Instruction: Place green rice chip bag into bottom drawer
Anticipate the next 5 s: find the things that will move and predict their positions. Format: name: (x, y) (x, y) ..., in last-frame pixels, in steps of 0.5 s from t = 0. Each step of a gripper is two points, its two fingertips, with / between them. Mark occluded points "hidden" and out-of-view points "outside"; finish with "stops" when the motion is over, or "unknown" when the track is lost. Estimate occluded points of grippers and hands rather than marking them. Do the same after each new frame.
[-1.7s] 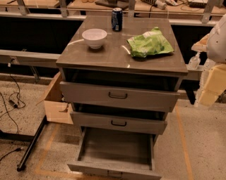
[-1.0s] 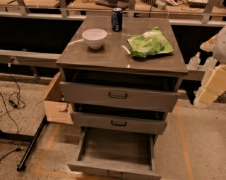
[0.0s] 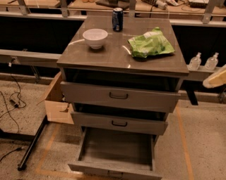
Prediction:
green rice chip bag: (150, 44) (150, 44) (150, 44) (150, 44) (150, 44) (150, 44) (150, 44) (150, 44) (150, 44) (150, 44) (145, 42)
robot gripper: (204, 84)/(208, 81) (204, 70)/(207, 68) (198, 61)/(201, 59) (190, 54)/(193, 52) (183, 45)/(185, 44) (175, 45)/(177, 43) (167, 44)/(169, 42) (159, 44)/(162, 42) (153, 47)/(165, 40) (149, 49)/(170, 38) (152, 47)/(164, 40)

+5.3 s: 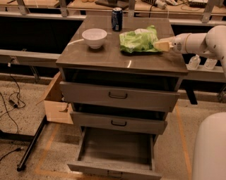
green rice chip bag: (140, 41) (139, 41) (138, 41) (142, 42) (145, 45) (144, 51) (143, 54) stops
robot gripper: (154, 45)/(158, 41) (155, 44)/(157, 42) (155, 44)/(157, 42) (159, 44)/(160, 41) (163, 46)/(165, 44) (163, 53)/(165, 50) (162, 56)/(164, 53) (159, 57)/(164, 52) (154, 59)/(168, 51) (151, 60)/(171, 51) (149, 63)/(173, 50)

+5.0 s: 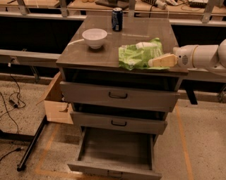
green rice chip bag: (142, 56) (142, 56) (138, 56) (136, 55) (136, 53) (140, 53) (141, 54) (138, 58) (131, 71) (122, 89) (114, 107)
robot gripper: (149, 63)/(173, 50) (147, 64)/(167, 51) (145, 63)/(158, 53) (144, 63)/(154, 55) (144, 60)/(152, 56) (151, 60)/(157, 54) (154, 62)/(160, 53) (152, 64)/(158, 55) (146, 76)/(151, 66) (138, 93)/(142, 82) (130, 110)/(133, 98)

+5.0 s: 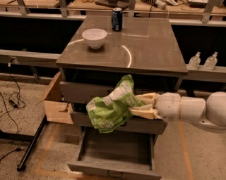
green rice chip bag: (114, 107) (114, 117) (114, 121) (120, 127) (126, 135) (128, 138) (128, 140) (127, 141) (125, 145) (124, 149) (123, 150)
robot gripper: (130, 110)/(133, 98) (128, 119)/(131, 108) (127, 122)/(130, 111) (131, 129)/(133, 119) (136, 137)/(138, 128) (136, 140)/(138, 132) (136, 142)/(138, 133) (135, 144)/(136, 136) (132, 148)/(135, 140) (131, 151)/(133, 144) (129, 152)/(132, 145)

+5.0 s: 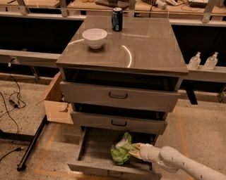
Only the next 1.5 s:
green rice chip bag: (123, 150) (123, 149) (126, 150) (127, 152)
robot gripper: (129, 152)/(132, 145) (128, 151)/(131, 144) (127, 156)/(134, 142) (125, 161)/(137, 139)

